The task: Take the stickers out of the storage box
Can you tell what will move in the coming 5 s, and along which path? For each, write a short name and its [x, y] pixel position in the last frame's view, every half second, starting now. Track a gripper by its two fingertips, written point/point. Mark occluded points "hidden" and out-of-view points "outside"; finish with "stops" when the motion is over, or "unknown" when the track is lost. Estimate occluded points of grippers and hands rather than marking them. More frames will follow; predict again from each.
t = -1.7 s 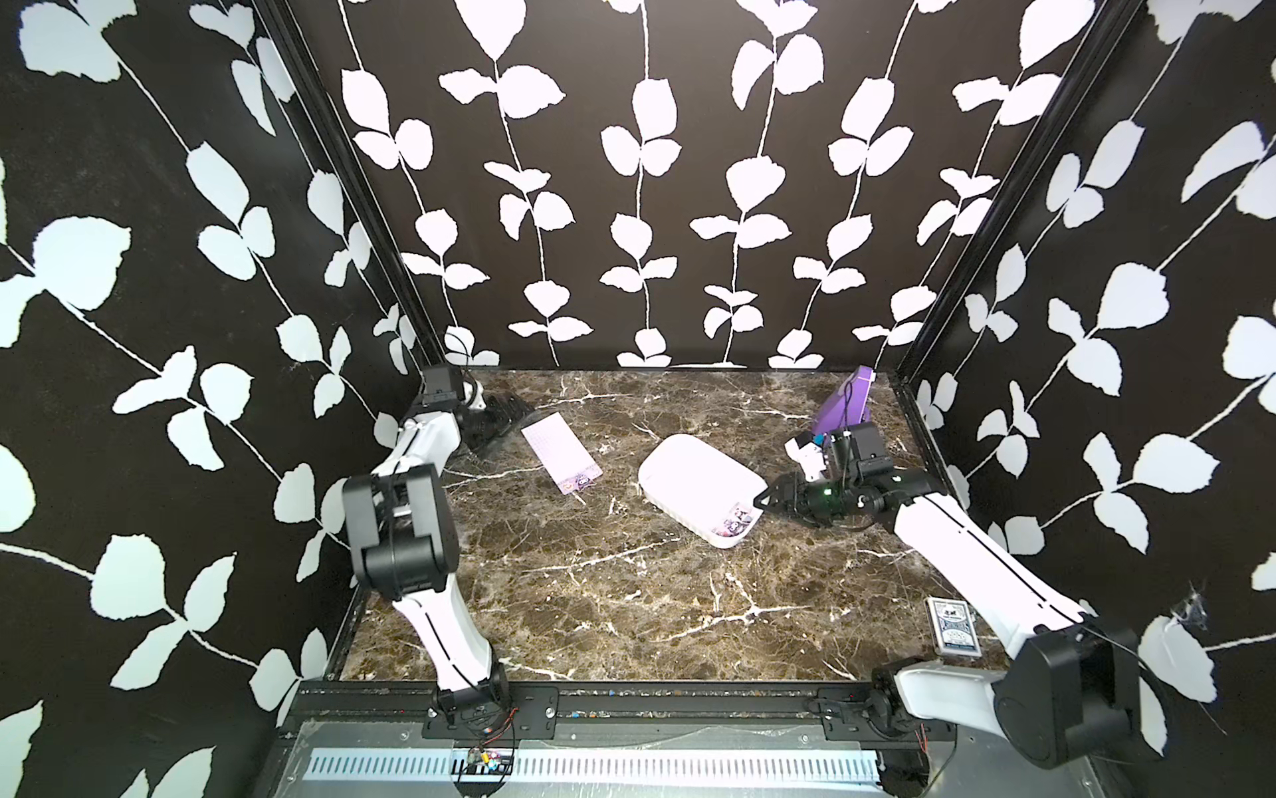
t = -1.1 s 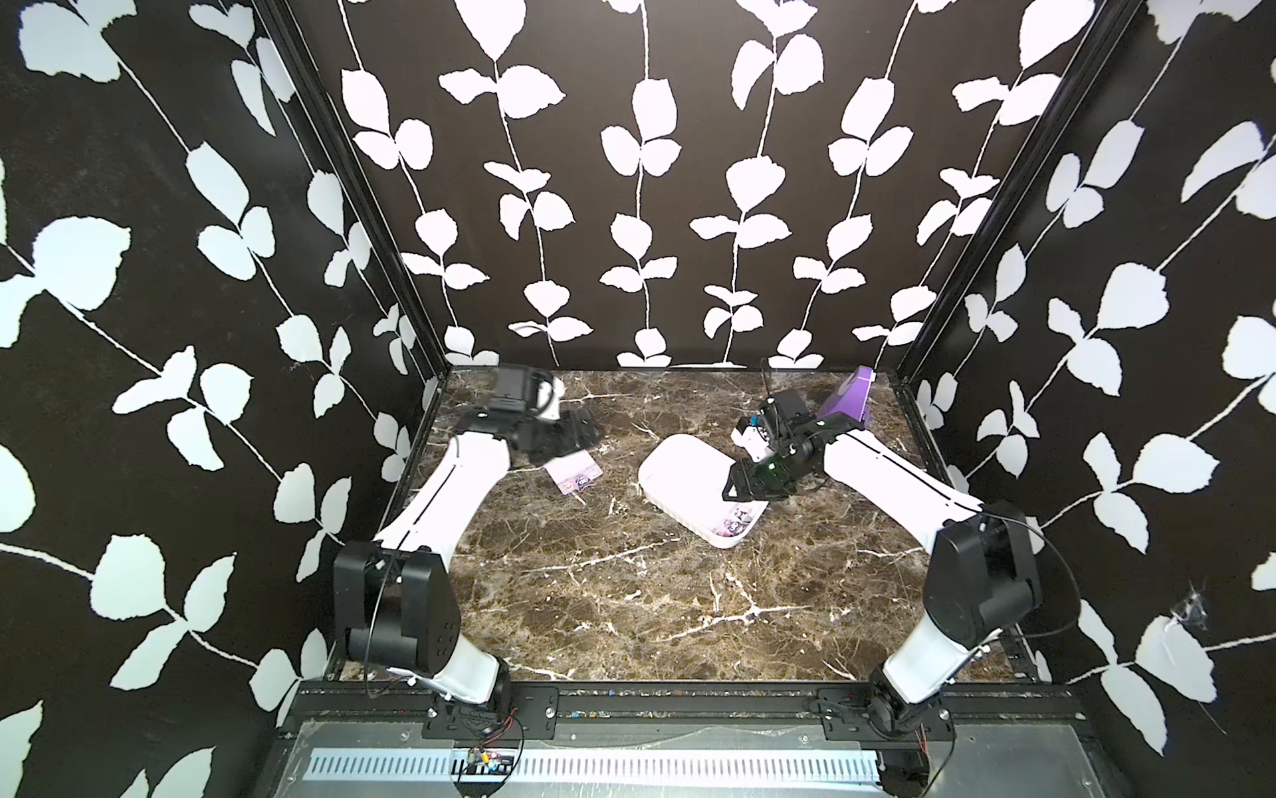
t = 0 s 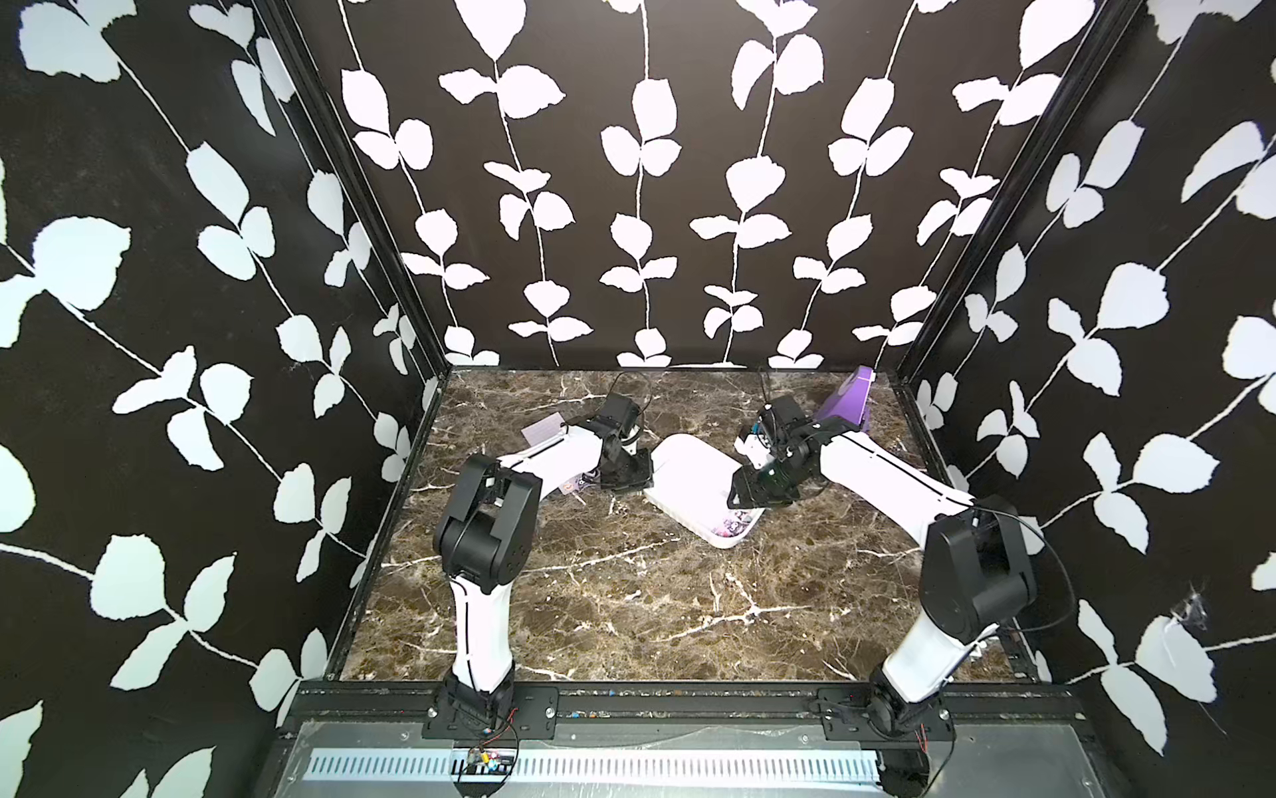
robot's right gripper: [728, 506]/[752, 505] [719, 515]/[747, 512] [720, 527]/[749, 521] [715, 524]/[735, 522] [716, 518]/[732, 519] [720, 516]/[731, 518] [714, 513]/[722, 517] [711, 512]/[717, 516] [714, 512]/[715, 513] [719, 503]/[720, 504] [725, 496]/[726, 497]

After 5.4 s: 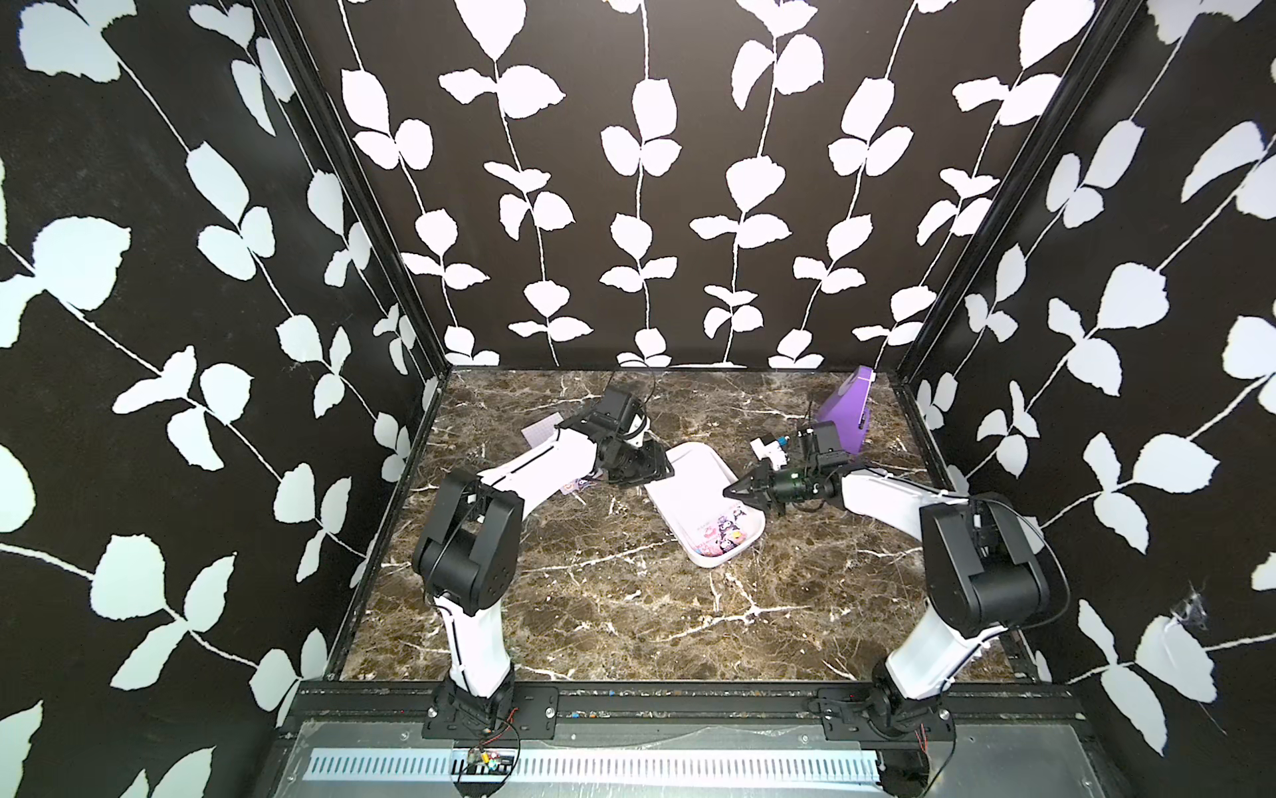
pale iridescent sticker sheet: [704, 499] [708, 484] [710, 480] [710, 475] [703, 472] [677, 463] [608, 413] [613, 443] [621, 445] stops
robot's left gripper: [650, 480]/[672, 473] [652, 480]/[673, 470] [663, 481]/[680, 468] [684, 479]/[697, 467] [689, 480]/[693, 476] [661, 460]/[661, 459] [597, 411]/[598, 410] [602, 445]/[604, 444] [603, 444]/[611, 437] [593, 443]/[611, 431] [623, 453]/[643, 448]
robot's right gripper: [724, 493]/[725, 494] [728, 482]/[728, 483] [729, 483]/[730, 484] [732, 475]/[732, 476] [717, 473]/[718, 474] [714, 489]/[719, 497] [714, 510]/[720, 518] [715, 518]/[722, 527] [717, 523]/[724, 532] [719, 528]/[726, 536] [725, 506]/[740, 513]

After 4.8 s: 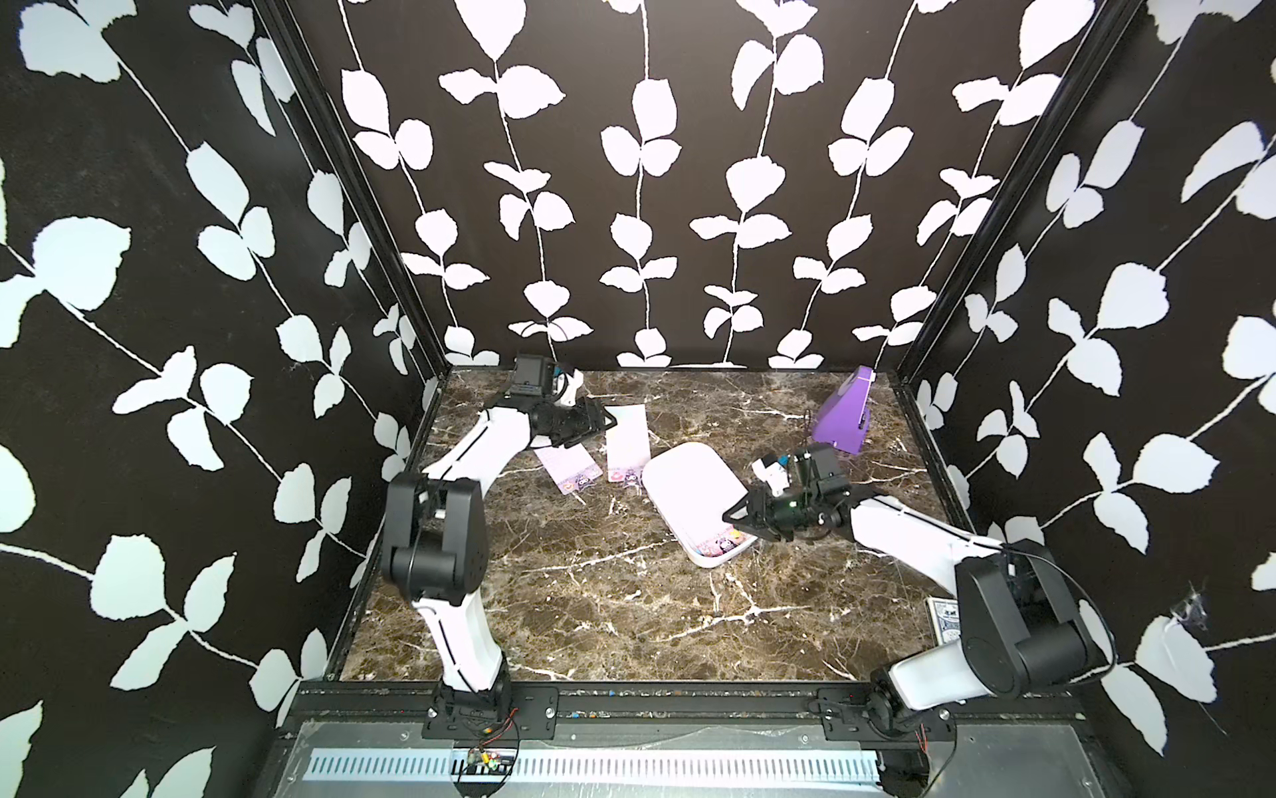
white storage box: [702, 505] [705, 505] [709, 505] [712, 507] [716, 508] [719, 510] [720, 517] stops
pink sticker sheet: [704, 509] [706, 509] [709, 509] [712, 511] [716, 512] [719, 514] [720, 521] [721, 526] [723, 528] [719, 528] [713, 527]
robot's left gripper: [599, 433]/[617, 424] [625, 494]/[647, 492] [648, 514]/[668, 513] [651, 511]/[669, 510] [648, 507]/[671, 507] [656, 504]/[671, 504] stops
robot's right gripper: [723, 518]/[734, 526] [723, 513]/[740, 518] [723, 521]/[742, 521] [717, 530]/[737, 529] [728, 519]/[750, 517] [735, 527]/[759, 524] [720, 538]/[742, 536] [716, 540]/[738, 539] [728, 546]/[752, 541] [709, 543]/[731, 544] [697, 531]/[714, 538]

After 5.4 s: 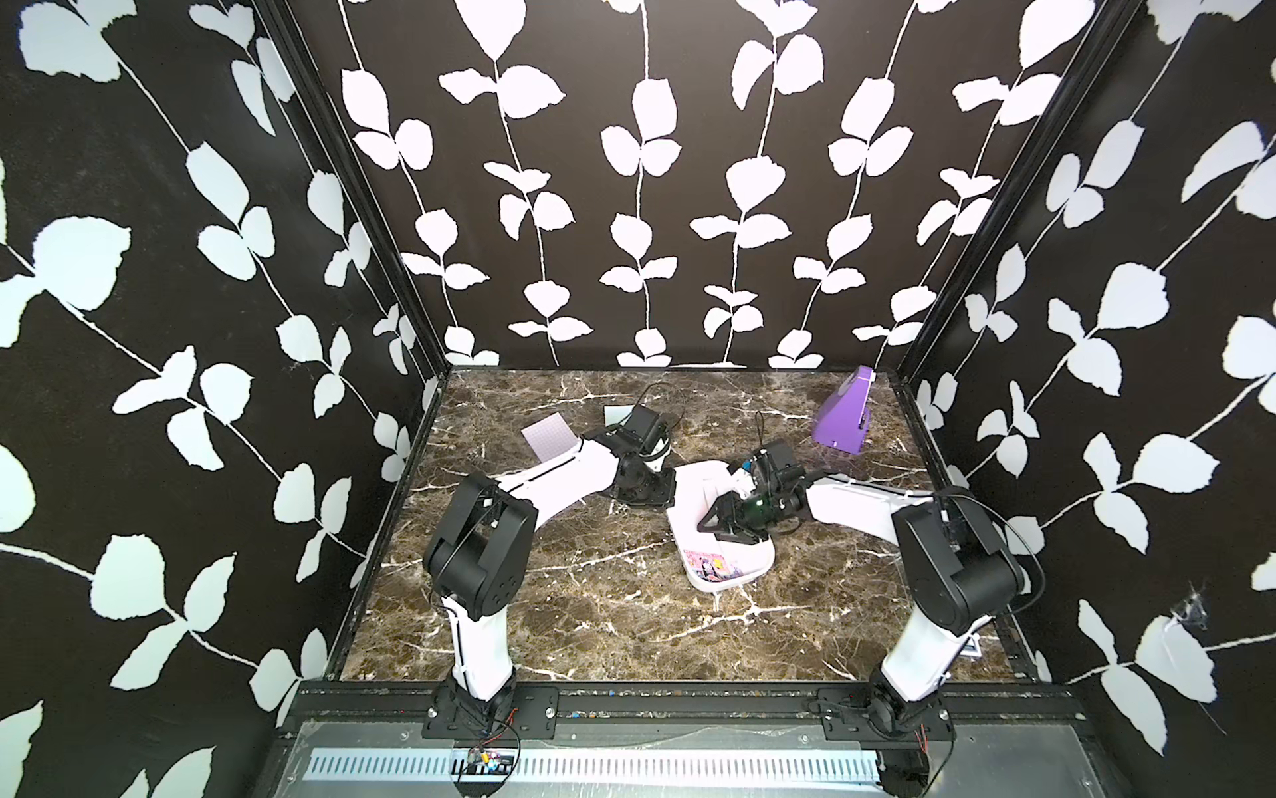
robot's left gripper: [664, 505]/[673, 505] [665, 510]/[674, 510] [666, 511]/[675, 511] [666, 512]/[675, 512] [665, 512]/[675, 512] [666, 512]/[675, 512] [662, 513]/[681, 513] [651, 507]/[672, 509] [637, 487]/[657, 487] [664, 452]/[681, 452] [670, 462]/[686, 461]
robot's right gripper: [699, 528]/[715, 536] [706, 517]/[721, 526] [716, 538]/[738, 540] [719, 558]/[747, 554] [705, 546]/[729, 551] [699, 530]/[718, 540] [691, 529]/[709, 538] stops

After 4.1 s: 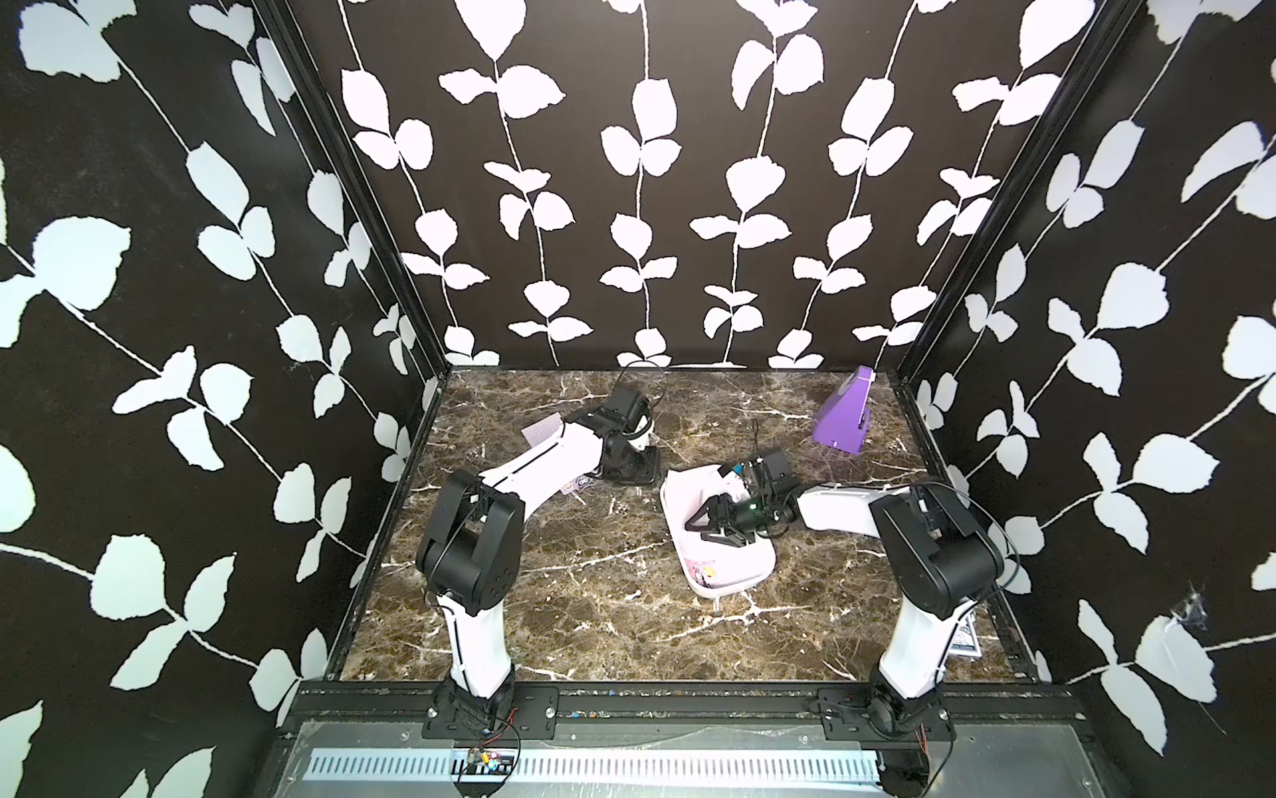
pink sticker sheet: [692, 529] [692, 529] [692, 529] [692, 529] [692, 529] [693, 529] [695, 529] [702, 525] [706, 518] [708, 515] [706, 497]
robot's left gripper: [642, 480]/[661, 480] [665, 455]/[681, 454] [669, 465]/[686, 464] [670, 474]/[686, 474] [674, 477]/[690, 476] [677, 491]/[690, 491] [685, 500]/[687, 500] [687, 498]/[688, 498] [696, 485]/[696, 485] [698, 480]/[699, 480] [691, 464]/[691, 464]
robot's right gripper: [686, 529]/[702, 538] [686, 529]/[702, 538] [686, 529]/[702, 538] [686, 529]/[701, 538] [686, 529]/[701, 539] [686, 529]/[701, 539] [686, 529]/[702, 539] [702, 533]/[721, 541] [715, 525]/[735, 533] [721, 517]/[741, 525] [723, 507]/[739, 517]

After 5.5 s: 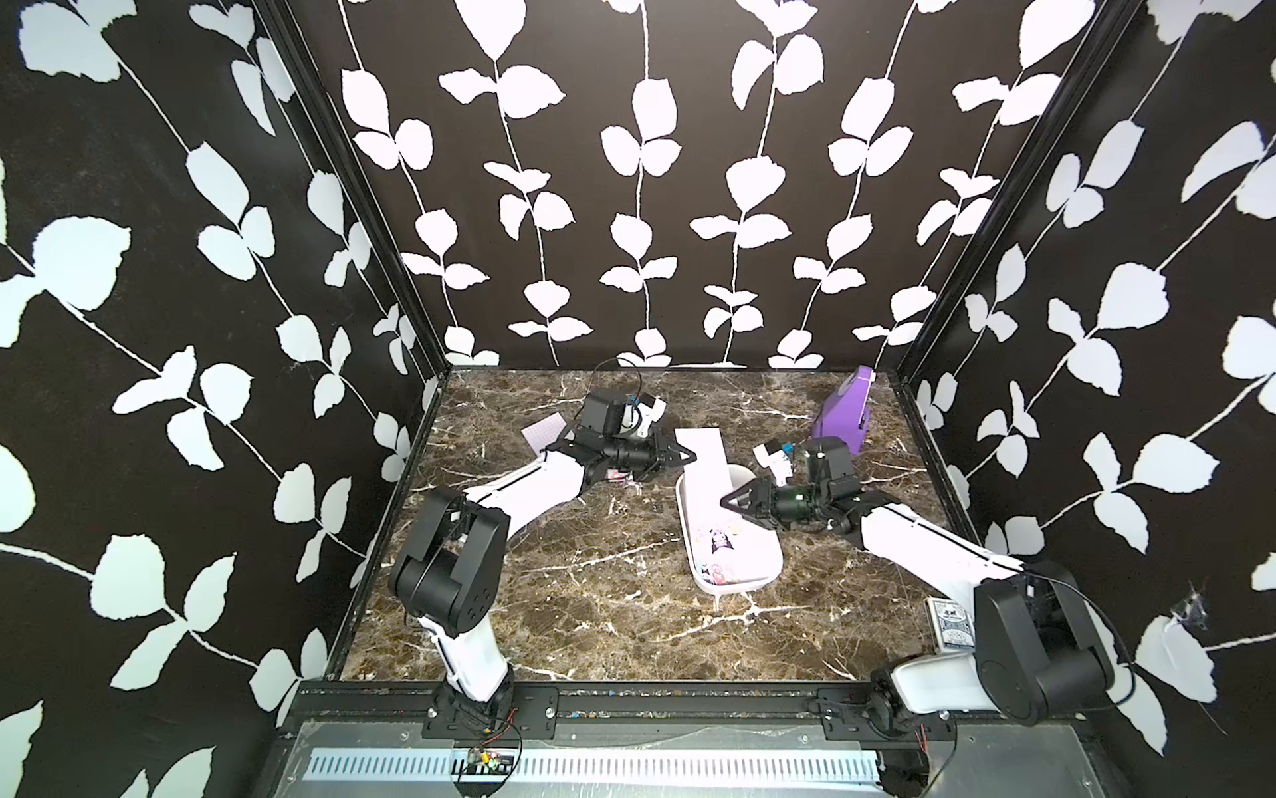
pink sticker sheet: [708, 491] [708, 489] [710, 491] [699, 456] [687, 423] [680, 427] [678, 429] [675, 435] stops
robot's left gripper: [695, 459]/[695, 459] [689, 463]/[691, 461] [675, 470]/[687, 463] [653, 470]/[668, 461] [643, 476]/[659, 467] [636, 486]/[653, 478] [637, 491]/[654, 484] [638, 491]/[653, 485] [656, 480]/[671, 475] [675, 487]/[691, 486] [680, 494]/[696, 494]
robot's right gripper: [721, 503]/[728, 509] [723, 506]/[724, 506] [723, 507]/[724, 507] [715, 474]/[716, 475] [694, 435]/[695, 436] [685, 434]/[686, 435] [684, 438]/[690, 443] [696, 442]/[707, 448] [711, 441]/[724, 446] [726, 473]/[740, 477] [731, 499]/[745, 504]

